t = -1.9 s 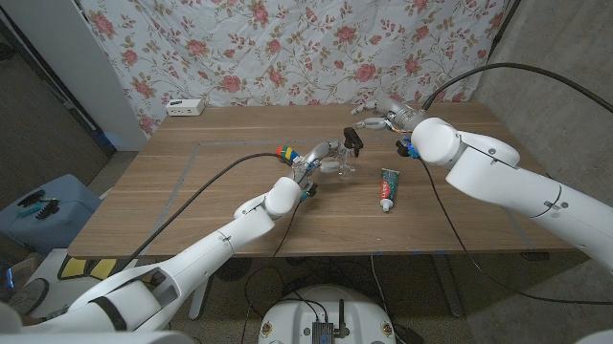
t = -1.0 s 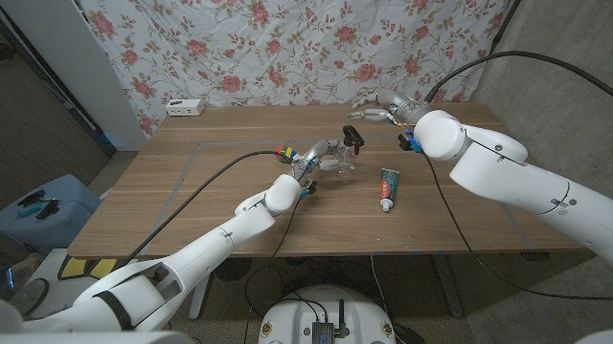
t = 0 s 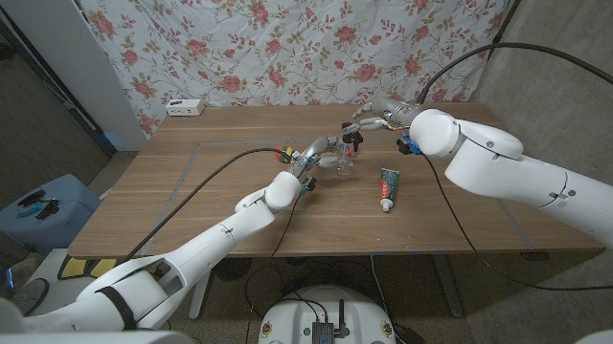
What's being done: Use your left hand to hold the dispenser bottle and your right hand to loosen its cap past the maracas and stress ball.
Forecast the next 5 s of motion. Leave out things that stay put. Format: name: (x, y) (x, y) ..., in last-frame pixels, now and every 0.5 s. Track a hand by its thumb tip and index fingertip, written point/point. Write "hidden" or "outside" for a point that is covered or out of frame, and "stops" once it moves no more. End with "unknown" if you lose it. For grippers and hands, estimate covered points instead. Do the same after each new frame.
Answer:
right robot hand: (342, 132)/(352, 118) (344, 135)/(352, 122) (346, 139)/(352, 126) (349, 140)/(353, 127) (351, 138)/(351, 127) (353, 138)/(351, 127) (357, 137)/(350, 127) (357, 137)/(346, 129) stops

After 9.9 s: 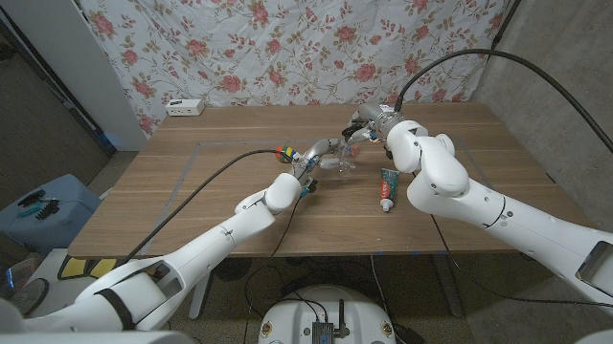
clear plastic bottle: (345, 158) (345, 158) (346, 158) (345, 159) (344, 159) (343, 159) (342, 160) (341, 161) (340, 162) (338, 165) (335, 166)
black spray cap with tube: (353, 131) (353, 130) (353, 129) (353, 127) (355, 124) (356, 121) (357, 117) (358, 114) (358, 110) (359, 108) (363, 106)
left robot hand: (355, 165)/(346, 144) (356, 166)/(346, 145) (356, 166)/(347, 145) (356, 167)/(346, 145) (354, 167)/(345, 145) (353, 166)/(344, 145) (352, 167)/(342, 146) (351, 168)/(342, 147) (349, 170)/(341, 149) (347, 172)/(339, 151) (344, 174)/(336, 153)
right robot hand: (349, 140)/(350, 124) (349, 140)/(350, 123) (349, 139)/(350, 123) (349, 137)/(350, 120) (349, 134)/(351, 116) (350, 131)/(353, 112) (351, 128)/(354, 108) (352, 125)/(356, 104) (352, 123)/(358, 101) (352, 121)/(360, 98) (356, 118)/(364, 96)

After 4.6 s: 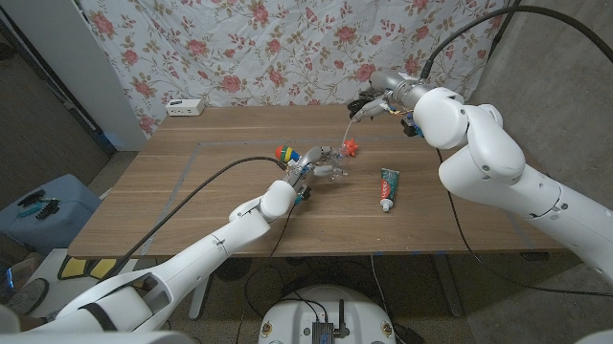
clear plastic bottle: (337, 165) (334, 166) (332, 167) (327, 167) (322, 166) (316, 165) (311, 168) (307, 170) (306, 171) stops
black spray cap with tube: (359, 108) (364, 106) (368, 103) (372, 104) (375, 107) (378, 109) (379, 111) (380, 113) (381, 115) (382, 117) (383, 119)
left robot hand: (347, 173)/(338, 152) (344, 174)/(335, 153) (341, 175)/(333, 154) (337, 175)/(328, 154) (333, 173)/(322, 154) (328, 171)/(316, 154) (324, 173)/(310, 156) (321, 175)/(305, 159) (319, 177)/(304, 161) (318, 180)/(303, 163) (317, 182)/(301, 165)
right robot hand: (352, 120)/(360, 97) (357, 118)/(365, 95) (362, 116)/(369, 93) (366, 116)/(373, 94) (369, 118)/(376, 97) (373, 120)/(379, 101) (374, 122)/(380, 102) (375, 123)/(381, 104) (376, 124)/(382, 105) (377, 125)/(383, 107) (378, 127)/(384, 110)

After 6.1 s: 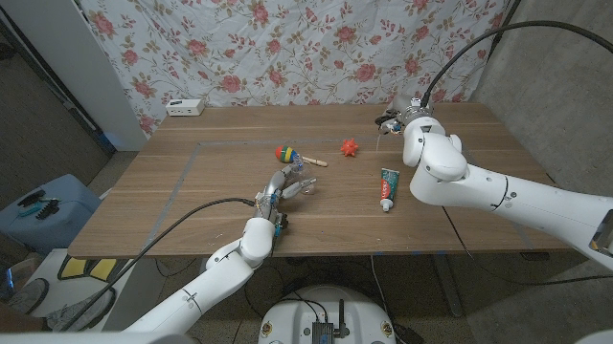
left robot hand: (316, 179)/(299, 166) (315, 180)/(298, 166) (315, 180)/(298, 166) (315, 180)/(297, 166) (314, 180)/(296, 166) (316, 182)/(297, 166) (317, 181)/(299, 165) (315, 179)/(298, 162) (309, 174)/(292, 155) (302, 166)/(284, 148) (297, 160)/(279, 145)

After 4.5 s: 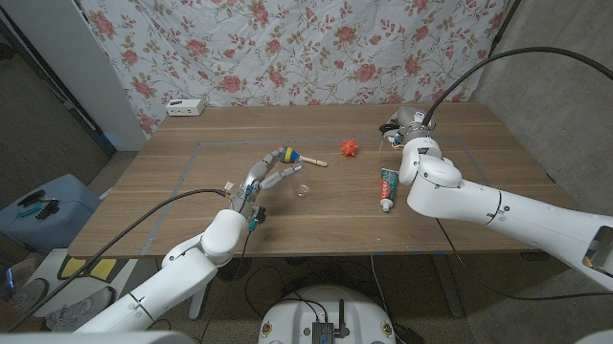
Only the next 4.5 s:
black spray cap with tube: (388, 129) (388, 128) (389, 129) (388, 131) (387, 135) (385, 140) (383, 147) (382, 153) (380, 159) (381, 161)
left robot hand: (303, 166)/(284, 148) (297, 160)/(279, 145) (291, 154)/(275, 142) (287, 148)/(273, 140) (282, 143)/(272, 138) (276, 141)/(269, 138) (272, 141)/(266, 139) (268, 143)/(262, 140) stops
right robot hand: (383, 137)/(389, 119) (383, 136)/(389, 118) (384, 137)/(390, 119) (382, 139)/(389, 122) (381, 143)/(388, 127) (379, 147)/(386, 132) (375, 150)/(382, 137) (370, 153)/(379, 141) (365, 154)/(378, 141) (363, 151)/(377, 138)

